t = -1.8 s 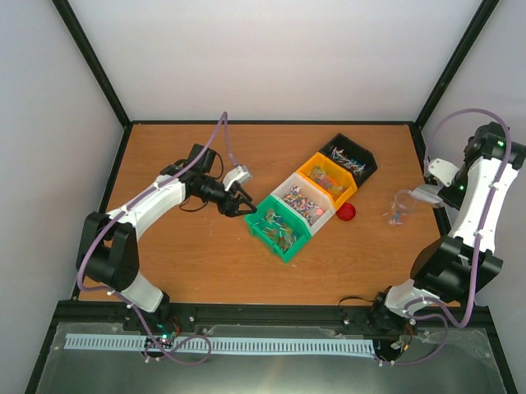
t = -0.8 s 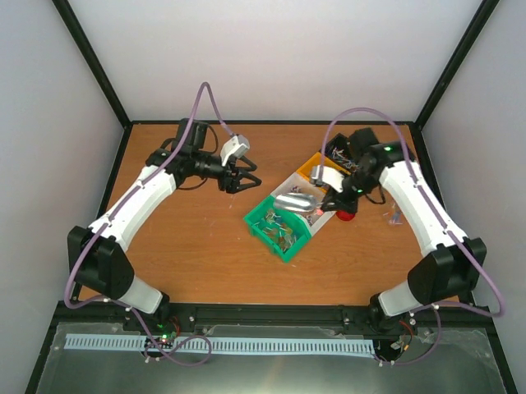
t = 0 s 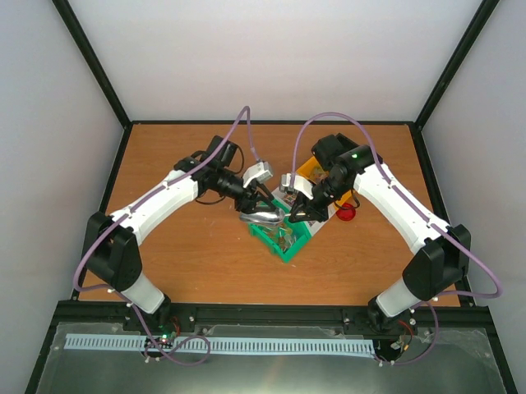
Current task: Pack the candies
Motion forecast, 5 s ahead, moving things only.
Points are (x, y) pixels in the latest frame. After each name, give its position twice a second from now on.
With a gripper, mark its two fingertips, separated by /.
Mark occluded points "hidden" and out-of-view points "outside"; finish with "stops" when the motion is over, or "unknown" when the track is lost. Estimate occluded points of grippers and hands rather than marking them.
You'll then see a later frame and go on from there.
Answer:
metal scoop: (267, 216) (266, 216) (267, 213) (275, 209) (288, 205) (328, 203) (324, 204) (314, 206) (307, 203) (301, 202) (302, 204)
robot's left gripper: (274, 200)/(275, 210) (274, 211)/(274, 211) (273, 206)/(273, 207) (274, 204)/(274, 204) (261, 189)/(265, 201) (246, 187)/(256, 197) (253, 198)/(262, 208) (257, 205)/(264, 213) (259, 207)/(263, 213) (258, 207)/(260, 210) (257, 207)/(259, 210)
robot's right gripper: (290, 220)/(290, 218) (289, 220)/(289, 218) (290, 214)/(290, 210) (291, 210)/(291, 209) (313, 203)/(313, 202) (345, 207)/(346, 206) (336, 208)/(337, 207) (327, 211)/(328, 210) (318, 210)/(319, 209) (311, 210)/(312, 209) (311, 209)/(312, 208)

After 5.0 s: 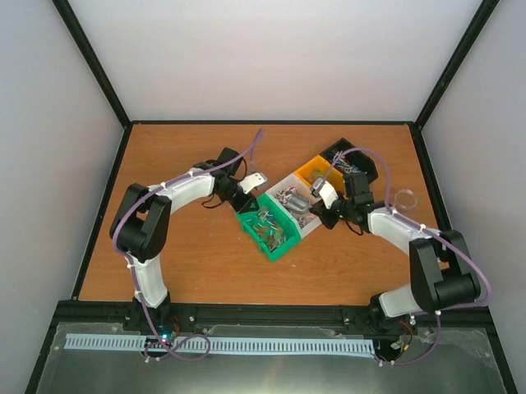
metal scoop: (302, 204) (302, 202) (306, 203) (322, 194) (363, 189) (403, 198) (418, 201) (424, 201) (427, 203) (428, 202) (430, 200)
green candy bin: (269, 227) (264, 226) (261, 225) (258, 224) (252, 229) stops
white candy bin: (296, 204) (294, 206) (292, 205) (290, 205) (284, 209) stops
yellow candy bin: (324, 183) (324, 186) (322, 187) (320, 187) (314, 191) stops
black candy bin: (349, 164) (351, 169) (350, 170) (348, 169) (341, 172) stops
robot's left gripper: (257, 207)/(259, 210) (254, 205)/(256, 207) (251, 203)/(252, 204) (249, 202)/(250, 203) (240, 207)/(242, 209) (236, 195)/(248, 210) stops
robot's right gripper: (311, 209)/(311, 208) (315, 207)/(316, 206) (322, 210)/(322, 209) (337, 201)/(337, 200) (383, 198)/(383, 197) (420, 210)/(421, 209) (443, 213)/(444, 212) (440, 210)/(441, 209) (442, 212)/(443, 211) (442, 208)/(443, 207) (443, 207)/(445, 206)

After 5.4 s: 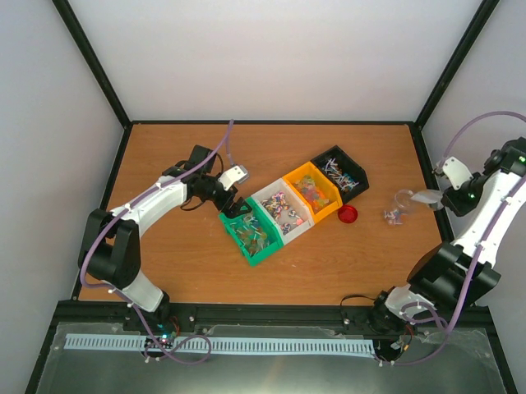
metal scoop: (430, 198) (394, 177) (333, 190) (326, 195) (320, 195) (314, 195) (315, 194) (319, 193) (322, 191) (327, 181) (364, 179)
robot's right gripper: (444, 203)/(446, 202) (406, 175)/(408, 174) (343, 194)/(344, 193) (336, 201)/(337, 200) (329, 198)/(330, 197) (320, 201)/(321, 200) (323, 204)/(324, 203) (331, 206)/(332, 205) (336, 203)/(337, 202) (344, 194)/(345, 193) (378, 193)/(379, 192)

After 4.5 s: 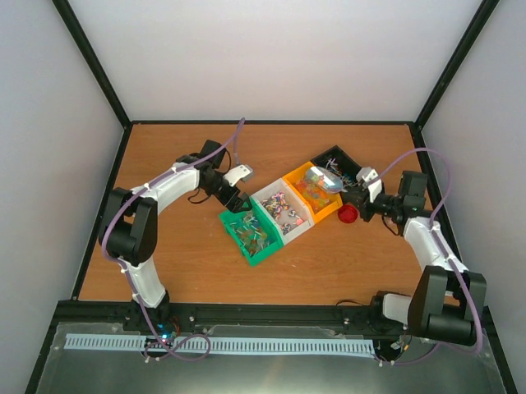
metal scoop: (327, 181) (364, 179) (399, 184) (424, 197) (432, 204) (431, 205) (430, 205) (430, 203) (430, 202) (429, 201) (412, 179)
robot's left gripper: (237, 194)/(251, 208) (237, 192)/(251, 207) (236, 183)/(251, 200) stops
robot's right gripper: (344, 193)/(345, 192) (379, 192)/(380, 191) (418, 197)/(420, 196) (444, 212)/(445, 212) (449, 218)/(450, 217) (446, 216)/(447, 215) (442, 214)/(444, 214) (444, 214)/(445, 213) (444, 210)/(445, 209) (445, 209)/(447, 208) (439, 191)/(440, 190)

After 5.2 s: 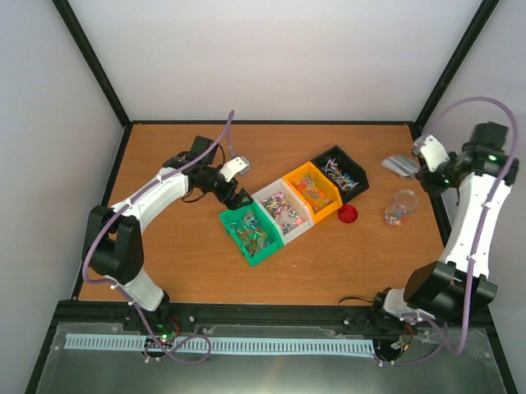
metal scoop: (404, 167) (381, 174) (359, 181) (350, 177) (340, 173) (336, 176) (336, 181) (338, 182) (339, 177) (342, 171) (357, 167)
robot's right gripper: (418, 176)/(419, 175) (375, 173)/(376, 172) (367, 183)/(368, 182) (360, 178)/(361, 177) (344, 183)/(345, 182) (340, 187)/(341, 186) (343, 192)/(344, 192) (347, 195)/(348, 194) (349, 190)/(350, 190) (354, 187)/(355, 187) (367, 172)/(368, 171)

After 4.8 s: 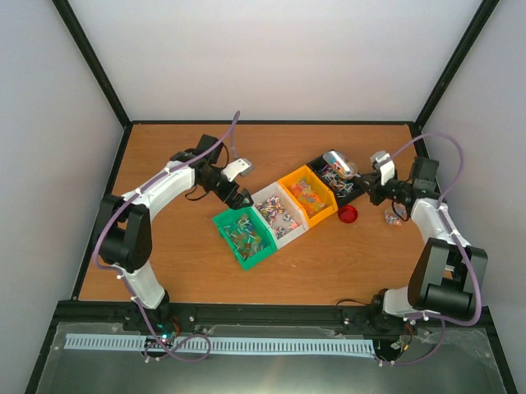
metal scoop: (344, 167) (385, 169) (411, 183) (425, 206) (428, 208) (432, 208) (432, 206) (431, 205) (432, 199) (401, 180) (334, 223)
robot's right gripper: (357, 179)/(358, 178) (392, 177)/(393, 176) (435, 203)/(437, 202) (442, 221)/(443, 220) (443, 221)/(444, 220) (446, 218)/(447, 217) (448, 216)/(450, 215) (447, 214)/(449, 213) (450, 208)/(451, 207) (422, 189)/(423, 188) (349, 233)/(350, 232)

